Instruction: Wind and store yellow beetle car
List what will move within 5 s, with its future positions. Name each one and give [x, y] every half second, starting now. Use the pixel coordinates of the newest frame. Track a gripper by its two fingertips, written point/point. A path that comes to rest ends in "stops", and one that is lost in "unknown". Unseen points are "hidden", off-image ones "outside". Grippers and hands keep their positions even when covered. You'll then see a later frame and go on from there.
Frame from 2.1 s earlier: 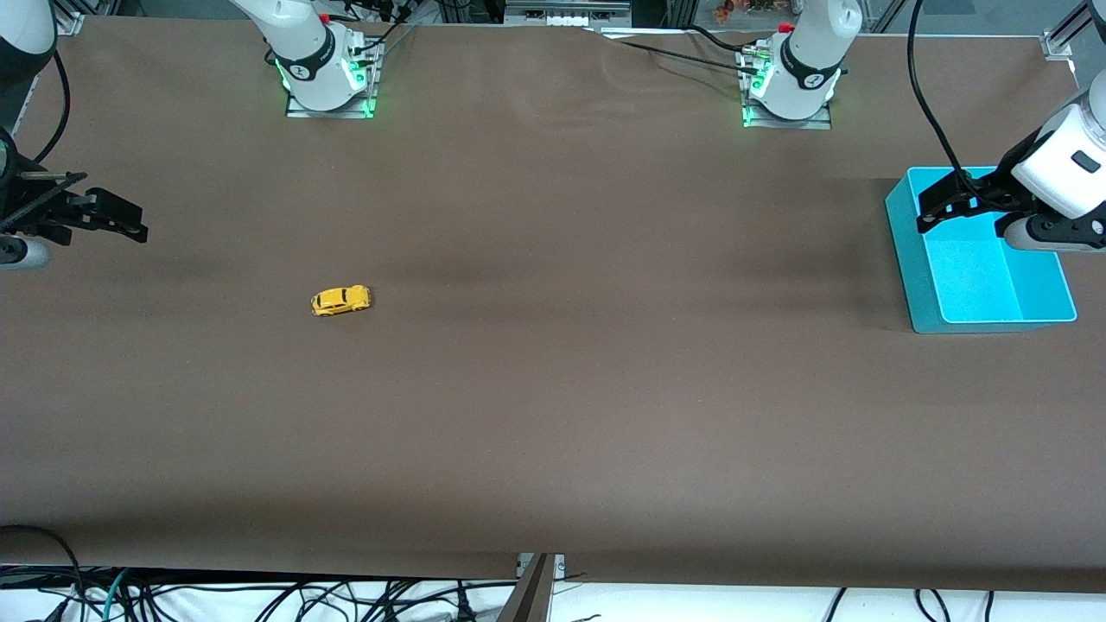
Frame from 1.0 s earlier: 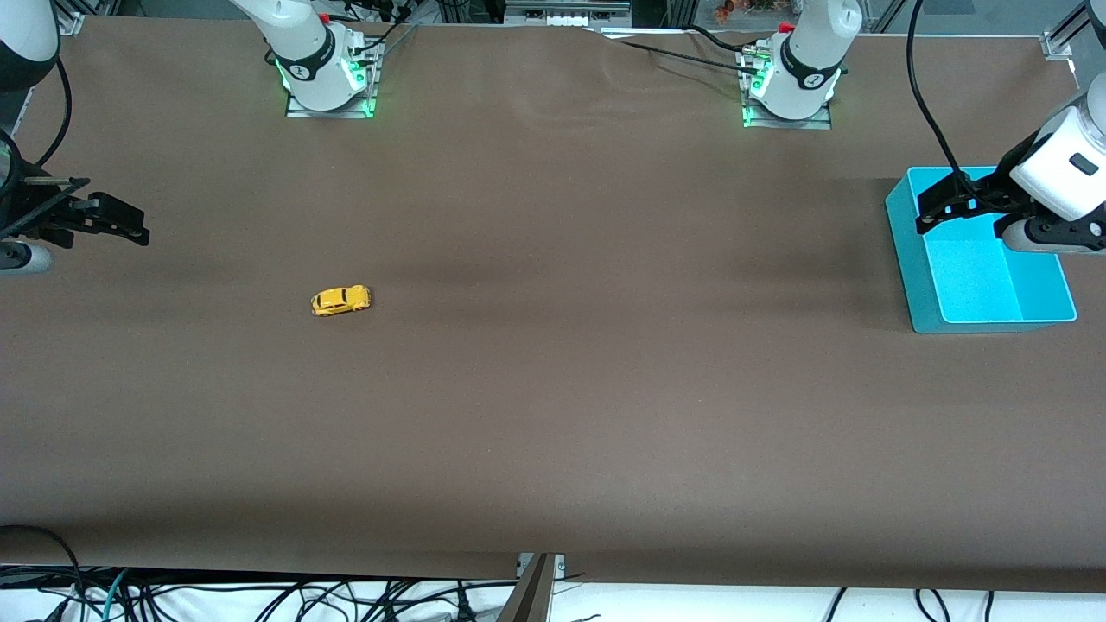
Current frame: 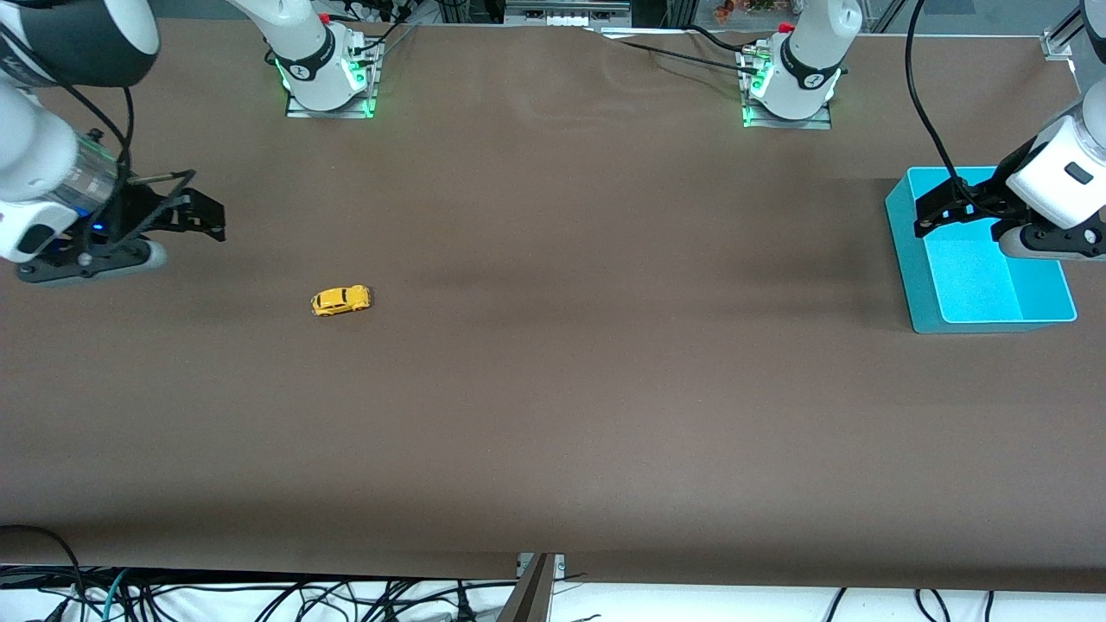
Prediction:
yellow beetle toy car: [342, 301] [342, 301] [342, 301] [342, 301] [342, 301] [342, 301] [342, 301] [342, 301] [339, 302] [335, 302] [273, 300]
robot's right gripper: [151, 247]/[219, 235] [188, 247]/[250, 227] [221, 273]/[264, 232] [261, 303]/[289, 257] [303, 309]/[317, 264] [321, 315]/[327, 273] [336, 320]/[336, 280] [336, 317]/[335, 290] [332, 313]/[334, 294] [329, 311]/[333, 292] [263, 312]/[267, 293]

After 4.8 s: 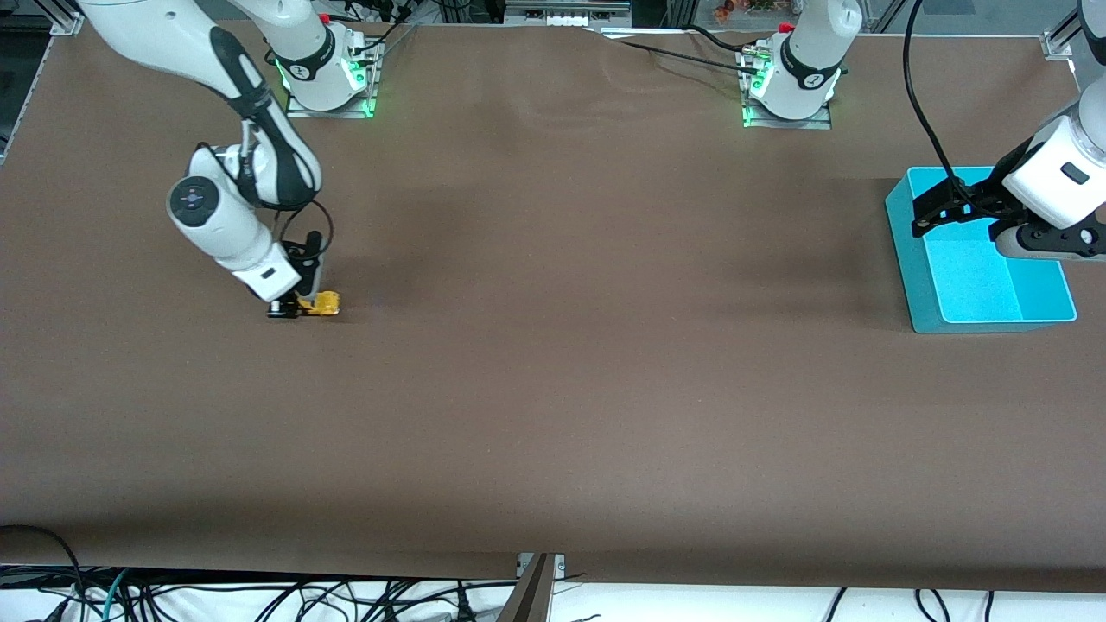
yellow beetle toy car: [311, 302] [229, 296] [205, 291] [391, 304] [591, 319] [749, 331] [889, 342] stops
robot's left gripper: [917, 229]/[987, 233] [906, 232]/[972, 237] [903, 234]/[968, 237] [896, 237]/[960, 239] [909, 235]/[972, 235] [907, 236]/[970, 236] [882, 261]/[940, 260] [855, 281]/[905, 295] [862, 283]/[894, 322] [886, 301]/[903, 345] [897, 314]/[905, 358]
robot's right gripper: [304, 312]/[307, 293] [215, 305]/[221, 286] [193, 299]/[200, 280] [184, 317]/[197, 276] [162, 326]/[176, 283] [155, 341]/[180, 297] [141, 344]/[176, 301] [129, 341]/[174, 304] [151, 322]/[206, 302] [165, 279]/[224, 273] [109, 277]/[176, 274]

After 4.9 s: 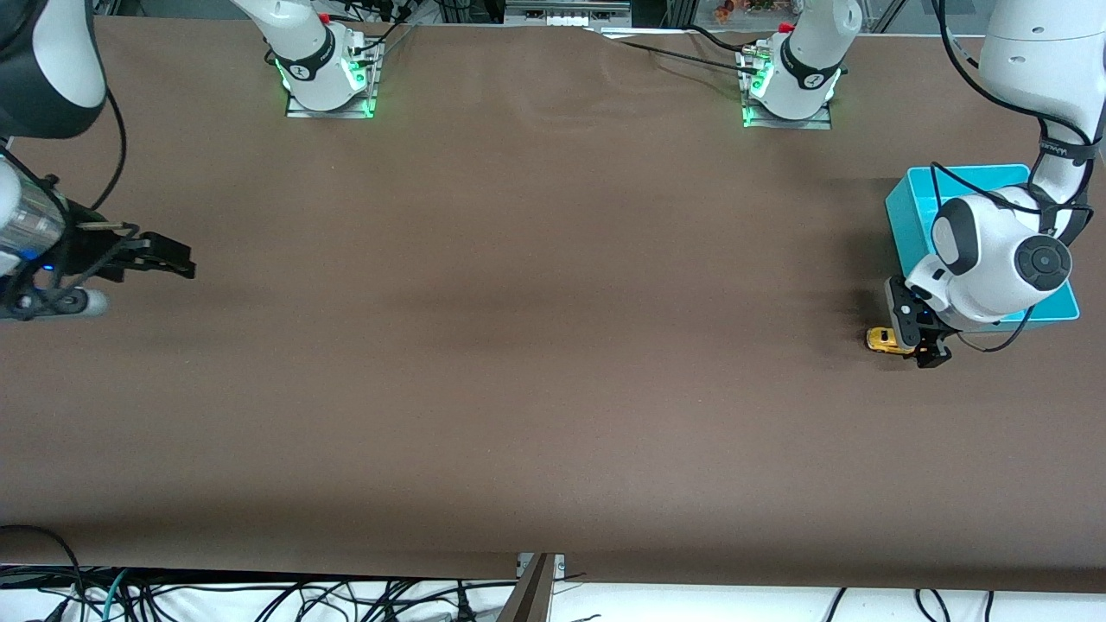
yellow beetle toy car: [895, 342] [895, 342] [899, 344] [921, 334] [963, 293] [986, 244] [967, 226] [950, 224] stops
robot's left gripper: [897, 312]/[907, 356] [891, 317]/[898, 357] [893, 330]/[897, 351] [915, 337]/[924, 361] [968, 278]/[976, 303] [982, 232]/[990, 255] [968, 216]/[975, 236] [945, 215]/[950, 235] [942, 208]/[947, 234] [952, 195]/[961, 236] [984, 208]/[1000, 251]
robot's right gripper: [122, 276]/[187, 272] [77, 257]/[150, 255] [83, 248]/[152, 248] stops

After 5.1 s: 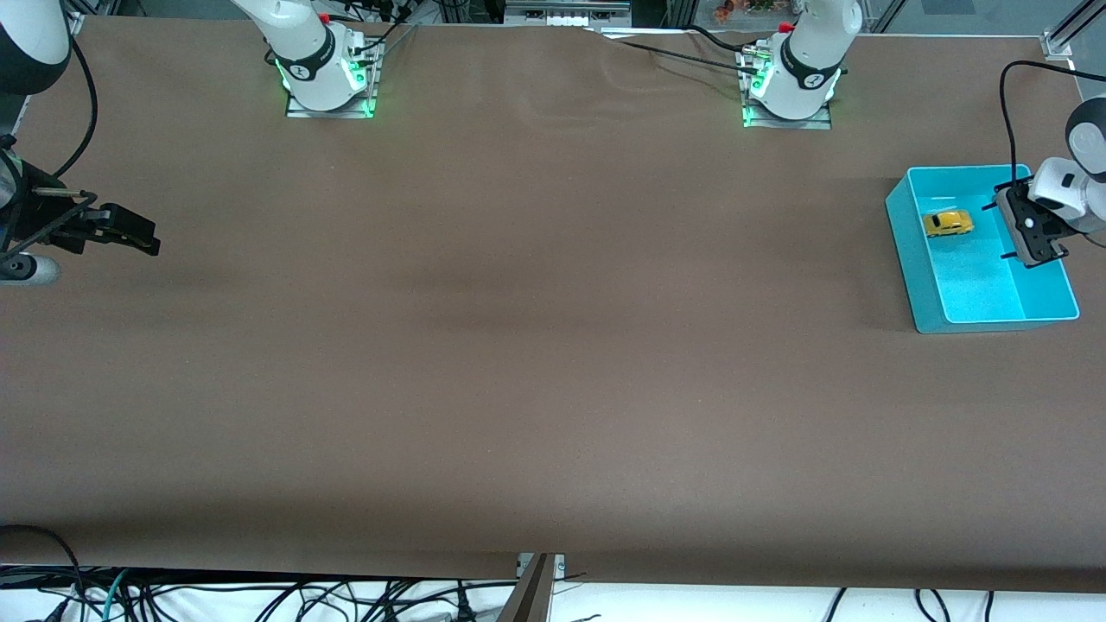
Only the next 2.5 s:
robot's left gripper: [985, 211]/[1004, 255] [970, 227]/[1011, 265] [922, 237]/[986, 256] [897, 239]/[959, 238] [905, 234]/[973, 235] [921, 229]/[989, 230]

